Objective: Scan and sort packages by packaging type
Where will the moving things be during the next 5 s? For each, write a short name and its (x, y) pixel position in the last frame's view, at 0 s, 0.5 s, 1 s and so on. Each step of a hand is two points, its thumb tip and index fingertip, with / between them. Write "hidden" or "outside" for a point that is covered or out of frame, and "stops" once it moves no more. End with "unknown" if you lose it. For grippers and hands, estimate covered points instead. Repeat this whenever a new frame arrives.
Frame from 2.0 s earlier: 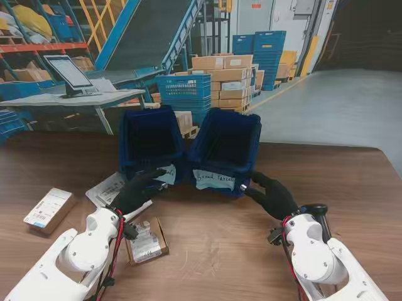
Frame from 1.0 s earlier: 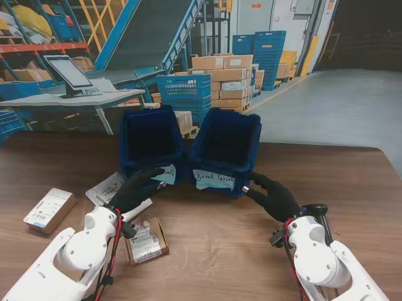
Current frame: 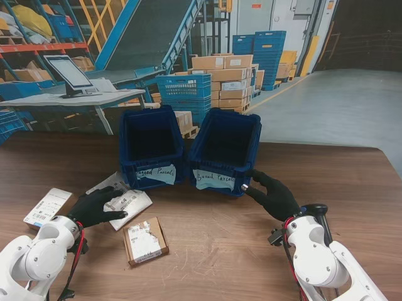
white bagged parcel: (119, 200) (119, 200) (119, 200) (119, 200) (121, 200) (121, 199) (120, 196) (117, 193) (114, 185) (129, 174) (156, 172)
left hand: (126, 214)/(122, 193) (124, 217)/(119, 194) (126, 217)/(118, 193) (130, 216)/(121, 191) (133, 219)/(127, 192) (134, 219)/(131, 191) (130, 211)/(131, 188) (121, 209)/(129, 188) (119, 199)/(126, 180) (134, 186)/(142, 165) (162, 184)/(170, 163)
right hand: (242, 187)/(247, 173) (242, 187)/(247, 173) (243, 186)/(248, 172) (245, 184)/(249, 171) (246, 184)/(251, 170) (248, 182)/(252, 169) stops

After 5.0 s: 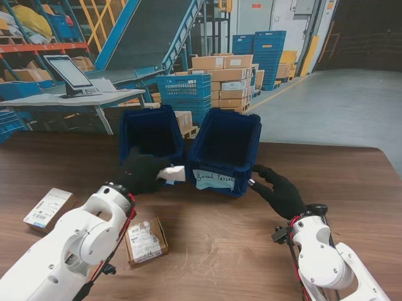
white bagged parcel: (156, 172) (186, 177) (205, 184) (209, 197) (204, 209) (204, 220) (205, 224) (209, 240) stops
left hand: (162, 184)/(170, 163) (191, 187)/(199, 167) (210, 193)/(216, 174) (213, 205)/(217, 186) (211, 218)/(214, 200) (214, 229)/(214, 210) (214, 235)/(217, 216) (217, 249)/(222, 226) (213, 228)/(218, 204) (203, 204)/(206, 182) (210, 211)/(208, 184)
right hand: (249, 182)/(254, 168) (252, 180)/(256, 167) (254, 179)/(258, 166) (258, 178)/(261, 164) (258, 177)/(261, 164) (258, 177)/(261, 163) (259, 177)/(262, 163) (260, 177)/(263, 162) (259, 176)/(263, 162) (262, 181)/(270, 164) (298, 187)/(309, 172)

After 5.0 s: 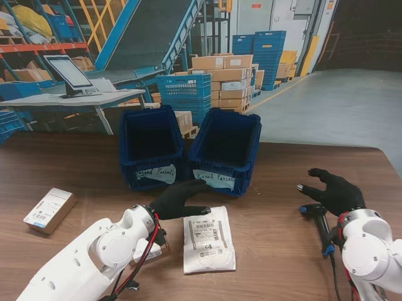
left hand: (210, 211)/(208, 184) (214, 210)/(213, 183) (219, 209)/(218, 183) (222, 210)/(221, 184) (222, 210)/(221, 183) (220, 210)/(218, 184) (218, 211)/(217, 185) (217, 212)/(215, 185) (216, 212)/(214, 185) stops
right hand: (298, 187)/(309, 172) (308, 194)/(322, 181) (319, 202)/(335, 191) (324, 210)/(339, 201) (315, 218)/(330, 212) (309, 216)/(324, 210) (311, 219)/(324, 208) (315, 223)/(324, 207) (316, 225)/(324, 206) (316, 225)/(323, 207) (315, 225)/(321, 207)

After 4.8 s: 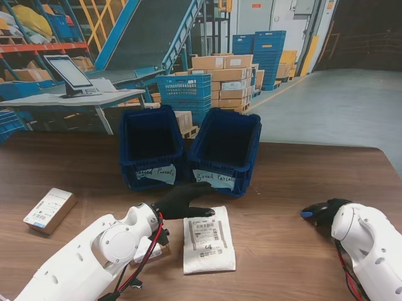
black and blue barcode scanner: (326, 223) (321, 222) (319, 218) (318, 210) (315, 195) (308, 188) (297, 189) (282, 196) (264, 208) (250, 215) (241, 215)
left hand: (214, 213)/(213, 186) (211, 213)/(211, 187) (209, 214)/(208, 188) (206, 214)/(206, 190) (203, 211)/(205, 189) (200, 206)/(202, 185) (197, 205)/(198, 184) (194, 203)/(194, 183) (189, 201)/(188, 181) (186, 201)/(185, 180) (185, 201)/(185, 179)
right hand: (316, 224)/(323, 207) (314, 225)/(317, 206) (310, 221)/(311, 204) (308, 213)/(307, 197) (307, 200)/(307, 183) (300, 195)/(301, 178) (289, 197)/(291, 181) (273, 205)/(277, 188) (255, 219)/(259, 201) (243, 226)/(245, 208) (236, 226)/(236, 209)

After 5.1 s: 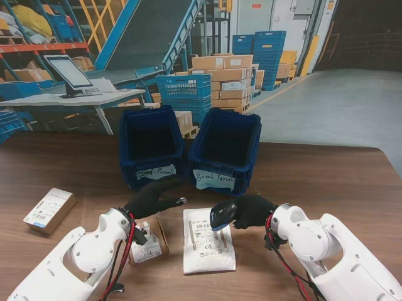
white bagged parcel: (209, 240) (209, 240) (209, 240) (209, 240) (209, 240) (209, 240) (209, 240) (209, 240) (209, 240) (208, 235) (208, 226)
black and blue barcode scanner: (239, 215) (232, 219) (229, 219) (232, 216) (250, 208) (264, 198) (269, 195) (272, 194) (276, 193) stops
left hand: (185, 201)/(185, 179) (183, 199)/(182, 179) (183, 199)/(183, 179) (183, 200)/(183, 179) (189, 207)/(190, 187) (202, 227)/(206, 207) (211, 235)/(216, 218) (216, 237)/(220, 218) (218, 255)/(223, 236) (220, 257)/(227, 241) (223, 242)/(229, 227)
right hand: (234, 225)/(234, 209) (229, 229)/(228, 213) (225, 229)/(225, 213) (229, 226)/(229, 210) (245, 217)/(246, 200) (257, 208)/(260, 190) (261, 204)/(265, 187) (263, 203)/(267, 186) (267, 202)/(271, 185) stops

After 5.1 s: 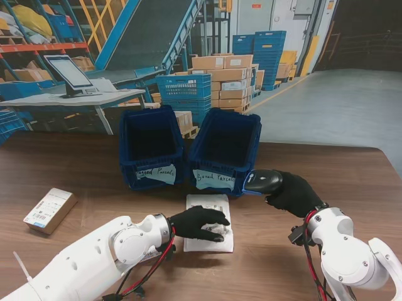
white bagged parcel: (209, 224) (209, 224) (209, 224) (208, 222) (205, 218) (205, 215) (205, 214) (203, 205) (188, 178) (171, 144) (155, 132)
black and blue barcode scanner: (275, 191) (277, 190) (278, 190) (280, 189) (282, 187) stops
left hand: (223, 239)/(229, 224) (220, 245)/(225, 224) (218, 252)/(221, 223) (213, 254)/(219, 222) (206, 247)/(217, 218) (202, 236)/(215, 218) (203, 229)/(214, 213) (207, 210)/(217, 194) (190, 182)/(199, 163) (175, 148)/(180, 126) (160, 134)/(161, 112)
right hand: (266, 200)/(271, 182) (267, 199)/(272, 182) (269, 199)/(274, 181) (271, 197)/(276, 181) (273, 195)/(278, 179) (274, 194)/(279, 177) (271, 195)/(277, 178) stops

